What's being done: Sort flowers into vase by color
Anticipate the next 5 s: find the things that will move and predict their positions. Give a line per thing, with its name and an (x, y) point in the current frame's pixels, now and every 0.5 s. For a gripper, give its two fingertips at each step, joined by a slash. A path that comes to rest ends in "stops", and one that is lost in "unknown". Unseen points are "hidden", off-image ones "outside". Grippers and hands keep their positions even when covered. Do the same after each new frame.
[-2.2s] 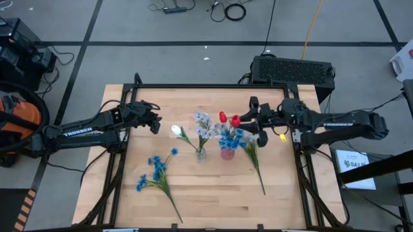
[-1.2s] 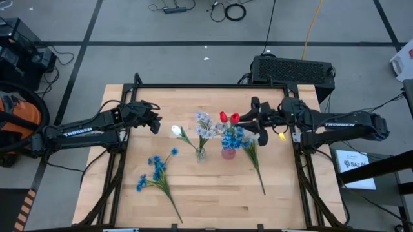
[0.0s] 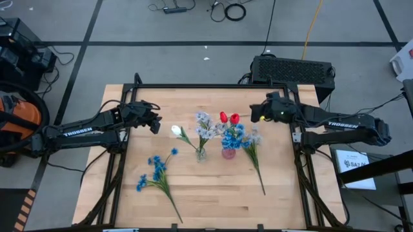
pale lavender flower bunch: (254, 153) (254, 153) (254, 153) (254, 153) (254, 158) (254, 171) (250, 180) (231, 173) (212, 167) (193, 166) (185, 166)
robot's left gripper: (158, 114)/(162, 117) (158, 114)/(162, 118) (159, 116)/(162, 119) (158, 120)/(161, 123) (158, 134)/(162, 136) (162, 151)/(165, 153) (169, 167)/(171, 169) (177, 168)/(176, 173) (188, 174)/(187, 181) (200, 169)/(199, 177) (200, 171)/(199, 178)
robot's right gripper: (250, 106)/(251, 105) (258, 132)/(258, 132) (262, 147)/(262, 147) (256, 159)/(263, 157) (251, 164)/(259, 161) (260, 173)/(260, 172) (258, 197)/(258, 197) (236, 192)/(236, 192) (217, 176)/(217, 176) (209, 179)/(209, 179) (201, 175)/(201, 174)

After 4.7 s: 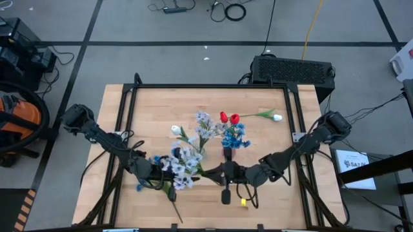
pale lavender flower bunch: (186, 167) (185, 165) (186, 160) (189, 156) (189, 150) (187, 139) (186, 137) (196, 142) (193, 139) (191, 136) (187, 135)
clear glass vase: (201, 155) (201, 155) (201, 155) (201, 155) (201, 155) (201, 155) (201, 155) (201, 154) (197, 147) (194, 145) (192, 143)
white tulip: (185, 137) (185, 137) (185, 137) (185, 137) (185, 137) hidden hidden (186, 133) (183, 123) (177, 124) (174, 125)
pale lavender flower bunch: (206, 131) (206, 131) (206, 131) (206, 131) (206, 131) (206, 131) (206, 131) (208, 131) (203, 123) (198, 119) (195, 117)
robot's left gripper: (200, 171)/(200, 179) (201, 168)/(200, 176) (202, 168)/(202, 169) (200, 162)/(200, 163) (199, 150)/(199, 151) (194, 143)/(194, 143) (193, 140)/(193, 141) (199, 146)/(199, 147) (195, 140)/(195, 140) (193, 135)/(194, 136) (191, 133)/(195, 139)
robot's right gripper: (203, 174)/(203, 174) (202, 173)/(202, 173) (202, 174)/(203, 172) (218, 181)/(218, 173) (230, 186)/(232, 180) (230, 184)/(231, 178) stops

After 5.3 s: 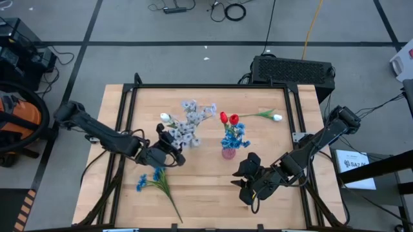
pale lavender flower bunch: (185, 136) (185, 139) (183, 143) stops
robot's left gripper: (187, 132)/(190, 138) (189, 136)/(192, 141) (186, 139)/(188, 144) (179, 146)/(181, 151) (168, 149)/(171, 153) (167, 153)/(169, 157) (158, 165)/(162, 167) (161, 187)/(164, 188) (162, 191)/(166, 190) (166, 189)/(170, 188) (158, 182)/(159, 182)

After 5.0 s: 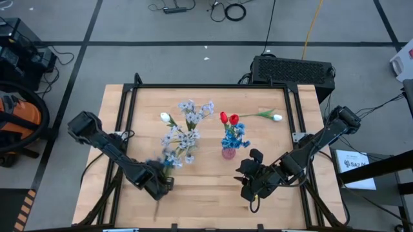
blue flower bunch: (164, 175) (158, 172) (153, 170) (150, 171) (152, 173) (149, 159) (143, 136) (135, 91) (141, 72) (187, 95) (241, 109)
robot's left gripper: (158, 182)/(159, 182) (148, 176)/(149, 176) (142, 178)/(147, 180) (141, 181)/(147, 182) (144, 184)/(149, 186) (148, 186)/(148, 186) (144, 154)/(144, 154) (144, 112)/(144, 112) (151, 93)/(151, 93) (197, 120)/(197, 120) (247, 126)/(247, 126)
robot's right gripper: (235, 177)/(236, 171) (233, 178)/(235, 172) (233, 178)/(234, 172) (233, 178)/(234, 172) (232, 176)/(234, 171) (231, 175)/(233, 169) (230, 174)/(232, 169) (228, 170)/(230, 164) (232, 152)/(235, 147) (252, 143)/(253, 137) (270, 138)/(269, 132)

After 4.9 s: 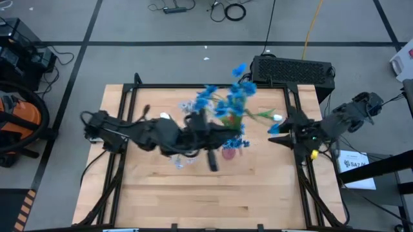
blue flower bunch: (234, 110) (268, 107) (270, 106) (270, 104) (278, 96) (286, 88) (289, 86) (290, 88) (289, 90) (280, 95) (275, 104)
robot's left gripper: (238, 127)/(238, 128) (265, 127)/(265, 127) (266, 124)/(266, 124) (266, 123)/(266, 124) (264, 121)/(266, 124) (255, 116)/(258, 124) (223, 123)/(227, 130) (216, 141)/(221, 147) (222, 160)/(226, 166) (228, 161)/(231, 167) (226, 153)/(230, 159)
robot's right gripper: (268, 140)/(268, 133) (273, 140)/(271, 132) (264, 136)/(263, 128) (261, 130)/(260, 125) (260, 126)/(260, 126) (278, 108)/(278, 108) (275, 115)/(275, 115) (279, 113)/(279, 113) (278, 115)/(278, 115) (274, 119)/(274, 119) (262, 125)/(262, 125)

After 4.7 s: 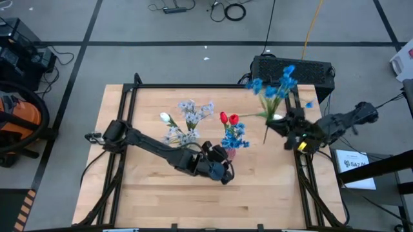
blue flower bunch: (275, 99) (275, 108) (275, 117) (264, 124) (254, 128) (249, 130) (245, 132) (241, 134) stops
robot's left gripper: (228, 155)/(231, 161) (225, 153)/(228, 159) (222, 148)/(225, 154) stops
robot's right gripper: (266, 123)/(266, 123) (264, 127)/(264, 127) (257, 134)/(257, 134) (252, 131)/(252, 131) (240, 135)/(240, 135) (236, 138)/(236, 138) (232, 141)/(232, 141) (230, 144)/(230, 144) (230, 145)/(230, 143) (234, 146)/(234, 141) (240, 144)/(240, 139)

